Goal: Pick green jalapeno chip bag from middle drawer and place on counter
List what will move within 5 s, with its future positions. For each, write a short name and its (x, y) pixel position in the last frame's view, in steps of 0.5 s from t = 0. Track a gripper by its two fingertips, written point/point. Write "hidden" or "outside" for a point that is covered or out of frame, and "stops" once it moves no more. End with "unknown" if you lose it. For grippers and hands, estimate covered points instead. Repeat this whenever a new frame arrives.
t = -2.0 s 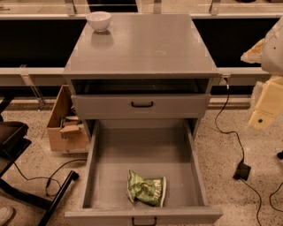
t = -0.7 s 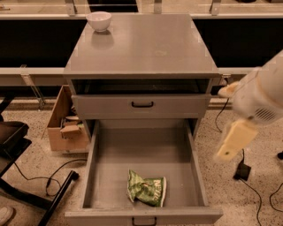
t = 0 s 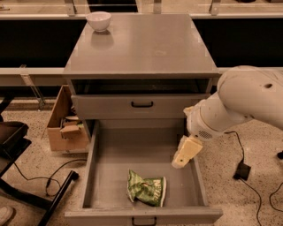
green jalapeno chip bag: (146, 189) (146, 189) (146, 189) (146, 189) (146, 189) (146, 189) (146, 189) (145, 190) (140, 194) (140, 193) (149, 186)
robot gripper: (175, 166)/(184, 110) (167, 170)/(177, 118) (149, 178)/(162, 135) (138, 181)/(150, 145) (131, 186)/(143, 154) (134, 191)/(144, 161) (136, 196)/(145, 166) (135, 199)/(143, 175) (132, 198)/(138, 185) (134, 195)/(138, 188) (142, 188)/(146, 179)

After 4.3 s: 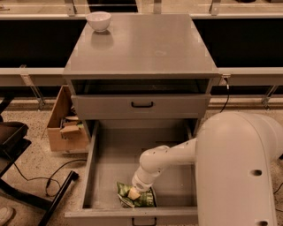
green jalapeno chip bag: (137, 196) (146, 188) (156, 181) (168, 167) (182, 137) (185, 118) (183, 113) (188, 83) (192, 52) (193, 29) (190, 26)
robot gripper: (131, 198)/(135, 191) (140, 191)/(143, 182) (148, 184)/(152, 174) (160, 168)/(164, 158) (173, 136)/(177, 128) (176, 117)/(180, 110) (174, 111)/(177, 104) (179, 82)/(181, 75) (182, 50)/(184, 44) (183, 27)/(185, 21) (182, 24)/(183, 18)

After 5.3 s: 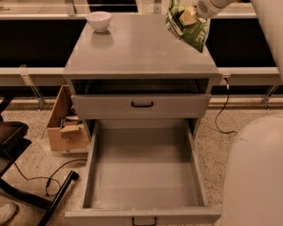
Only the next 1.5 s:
green jalapeno chip bag: (187, 24) (184, 27) (183, 28) (166, 48)
robot gripper: (180, 21)/(182, 15) (177, 24)/(178, 18) (176, 25)/(177, 19) (169, 30)/(174, 19)

